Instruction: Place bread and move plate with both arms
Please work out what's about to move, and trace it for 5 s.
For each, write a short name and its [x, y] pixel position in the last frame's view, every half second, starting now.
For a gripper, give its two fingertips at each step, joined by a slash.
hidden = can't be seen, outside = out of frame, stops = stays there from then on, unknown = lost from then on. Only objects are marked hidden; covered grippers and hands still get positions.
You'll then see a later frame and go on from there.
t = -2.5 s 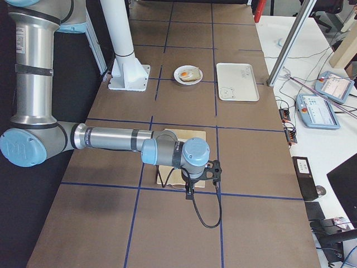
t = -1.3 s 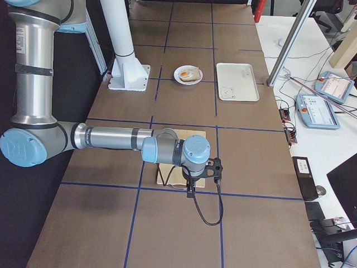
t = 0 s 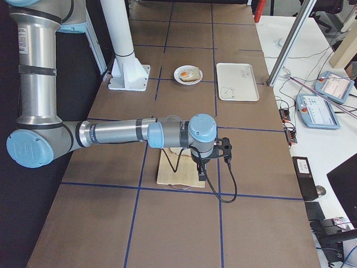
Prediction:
robot's right gripper: [200, 155]/[201, 175] [196, 147]/[195, 165] [190, 143]/[188, 158] [183, 145]/[182, 160] [182, 147]/[181, 161] [181, 149]/[180, 163] [181, 148]/[180, 162] [181, 147]/[180, 161] [181, 151]/[180, 160] [181, 152]/[180, 158] [181, 154]/[180, 155]

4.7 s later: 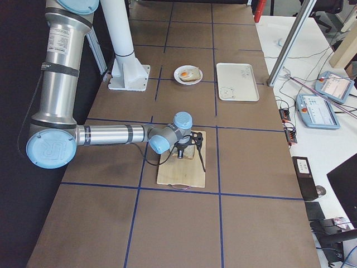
plain bread slice: [184, 150] [185, 146] [186, 141] [189, 136] hidden hidden hidden hidden hidden hidden hidden
robot's right gripper: [180, 154]/[180, 156] [181, 152]/[181, 153] [184, 144]/[184, 146] [192, 128]/[192, 130] [200, 95]/[200, 96] [194, 73]/[194, 75] [190, 73]/[190, 74] [189, 71]/[189, 72] [189, 73]/[189, 75] [187, 74]/[187, 75] [188, 69]/[189, 78]

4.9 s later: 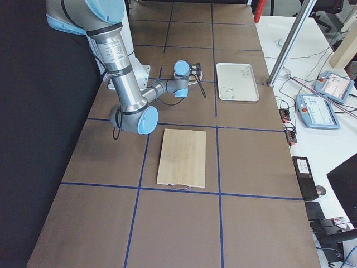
robot's left gripper: outside outside outside/[208, 2] [210, 11]/[211, 14] [209, 21]/[212, 22] [204, 38]/[208, 37] [196, 54]/[199, 53] [191, 62]/[192, 62] [190, 67]/[191, 67] [187, 69]/[189, 69] [185, 71]/[187, 71]
robot's right gripper: [188, 72]/[188, 76] [196, 68]/[196, 81] [214, 77]/[214, 91] [219, 92]/[221, 105] [213, 102]/[218, 115] [205, 121]/[209, 136] [199, 131]/[202, 147] [198, 133]/[201, 150] stops

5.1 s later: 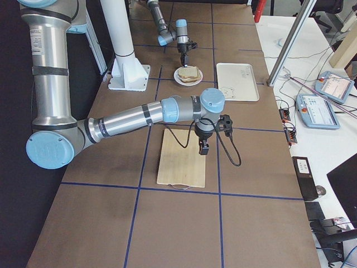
plain bread slice: [188, 72] [189, 73] [195, 71] [208, 70] [224, 71] [234, 71] [236, 73] stops
round white plate: [188, 75] [189, 76] [195, 74] [207, 73] [223, 74] [233, 75] [235, 77] stops
bread slice with fried egg: [190, 75] [190, 76] [196, 74] [209, 73] [225, 73] [234, 75] [237, 77] stops
robot's left gripper: [185, 71]/[186, 71] [185, 71]/[185, 71] [190, 68]/[190, 68] [199, 65]/[199, 65] [214, 69]/[214, 68] [226, 73]/[226, 73] [228, 75]/[228, 74] [224, 71]/[231, 67] [222, 57]/[229, 54] [220, 36]/[225, 38] [217, 17]/[217, 23]

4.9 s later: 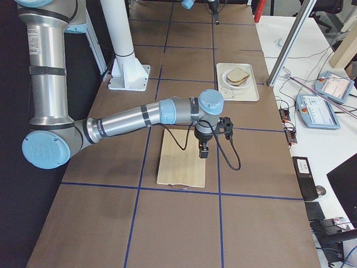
robot's left gripper: [218, 22]/[219, 28] [213, 2]/[212, 8] outside outside stops
robot's right gripper: [200, 138]/[202, 156] [199, 139]/[201, 157] [198, 145]/[200, 163] [197, 156]/[200, 175] [194, 168]/[196, 189] [186, 177]/[186, 198] [187, 177]/[186, 198] [189, 176]/[187, 197] stops

